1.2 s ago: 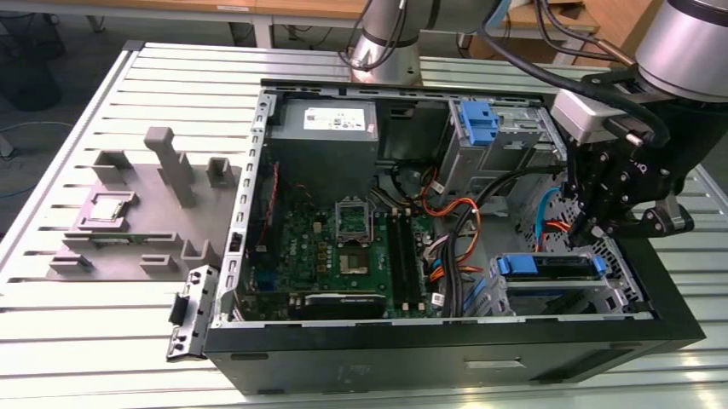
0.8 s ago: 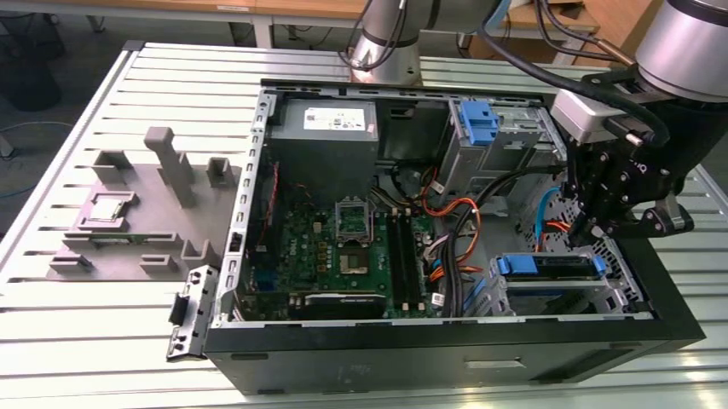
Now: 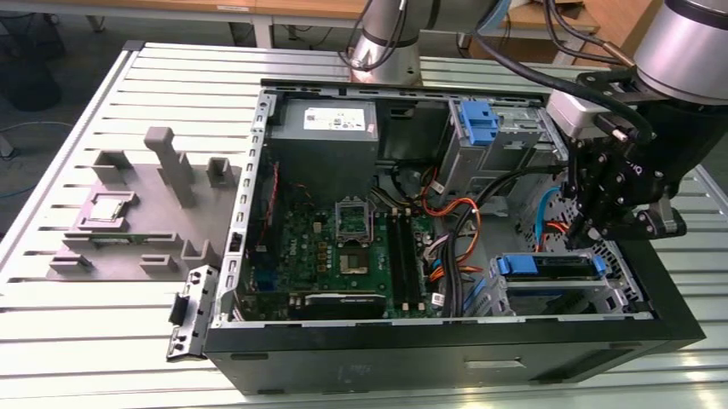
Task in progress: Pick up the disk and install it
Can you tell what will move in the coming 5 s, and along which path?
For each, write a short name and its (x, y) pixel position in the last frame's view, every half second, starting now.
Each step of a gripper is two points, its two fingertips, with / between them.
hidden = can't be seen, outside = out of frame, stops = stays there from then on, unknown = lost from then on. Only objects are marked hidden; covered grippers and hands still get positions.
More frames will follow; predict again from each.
gripper: (583, 237)/(587, 242) (584, 243)/(588, 249) (581, 247)/(584, 253) (581, 248)/(585, 254) (580, 249)/(584, 254) (580, 249)/(583, 255) stops

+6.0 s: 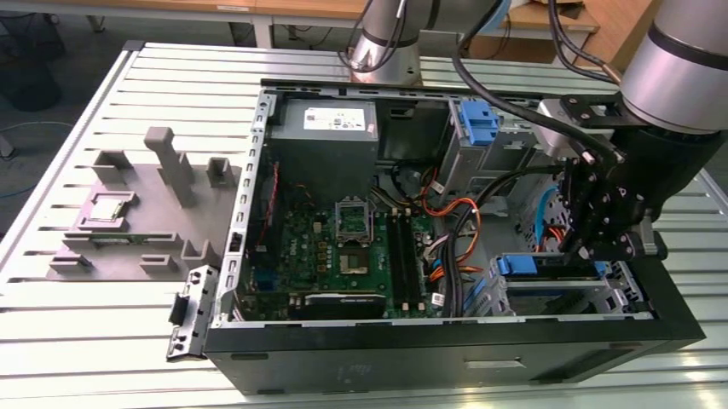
gripper: (576, 252)/(580, 260) (577, 247)/(583, 259) (578, 246)/(584, 256) (581, 250)/(581, 251) (581, 250)/(581, 250) (581, 250)/(581, 250) (581, 250)/(581, 250) (574, 250)/(574, 250) (571, 249)/(571, 249) (577, 241)/(577, 242) (581, 235)/(581, 235)

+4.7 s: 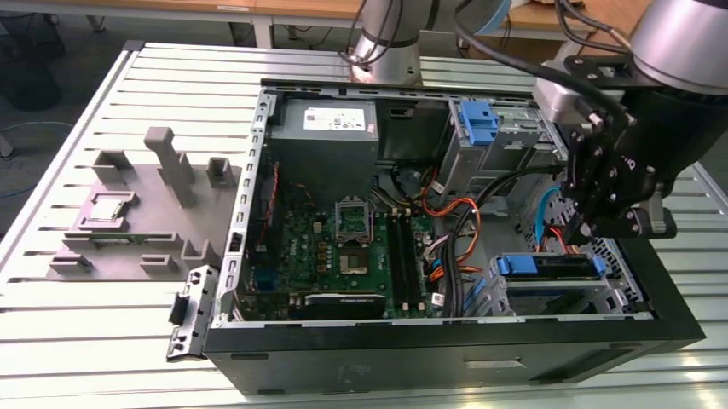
gripper: (579, 238)/(579, 238) (580, 234)/(580, 234) (580, 233)/(580, 233) (582, 229)/(582, 229) (586, 220)/(586, 221) (585, 213)/(585, 213) (581, 206)/(581, 206) (578, 201)/(578, 201) (576, 196)/(576, 196) (575, 191)/(575, 191) (575, 187)/(575, 188)

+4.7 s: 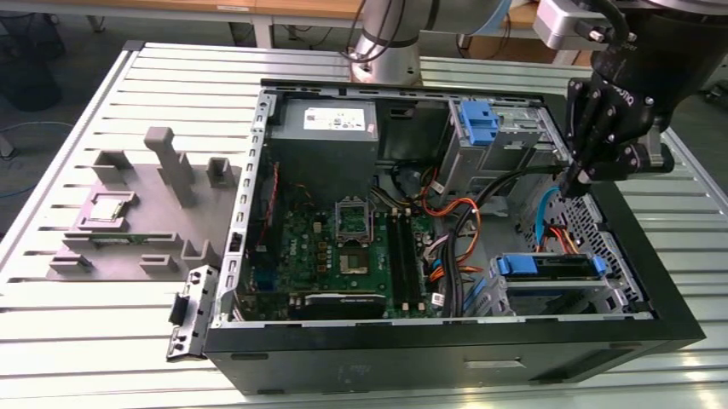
gripper: (575, 189)/(575, 190) (574, 186)/(575, 186) (572, 181)/(572, 181) (571, 179)/(571, 179) (571, 177)/(571, 178) (567, 171)/(572, 180) (564, 170)/(572, 185) (563, 177)/(571, 191) (563, 183)/(572, 197) (566, 194)/(568, 197) (567, 201)/(567, 201)

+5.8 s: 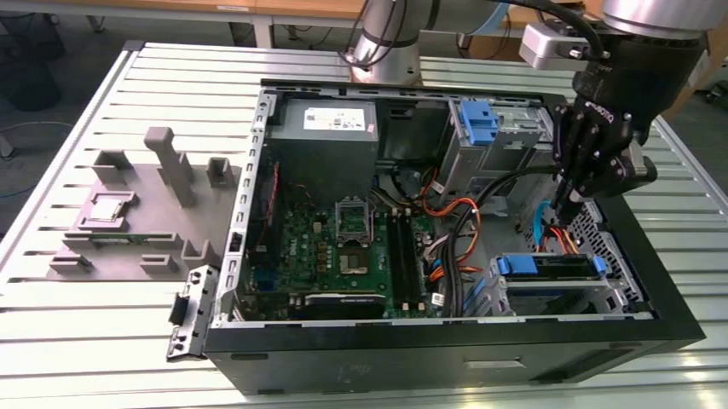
gripper: (567, 208)/(570, 213) (564, 209)/(571, 218) (565, 213)/(568, 218) (565, 214)/(568, 217) (560, 214)/(563, 218) (556, 214)/(559, 218) (554, 213)/(556, 217) (555, 218)/(557, 222) (554, 220)/(557, 225) (555, 226)/(558, 230) (555, 232)/(558, 236)

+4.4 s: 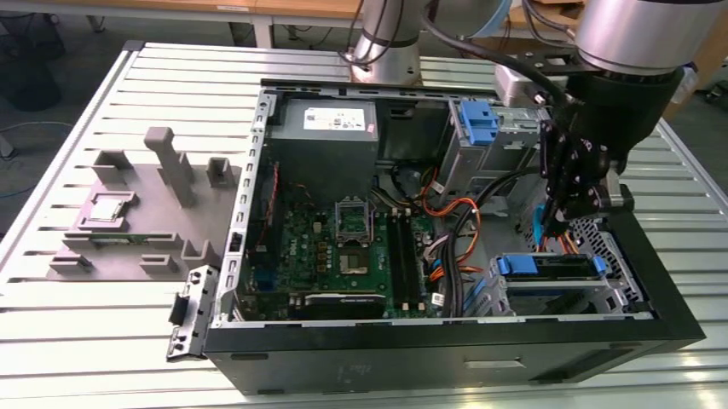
gripper: (555, 224)/(558, 229) (555, 230)/(557, 235) (556, 236)/(559, 241) (558, 241)/(560, 246) (558, 243)/(560, 248) (559, 247)/(562, 252) stops

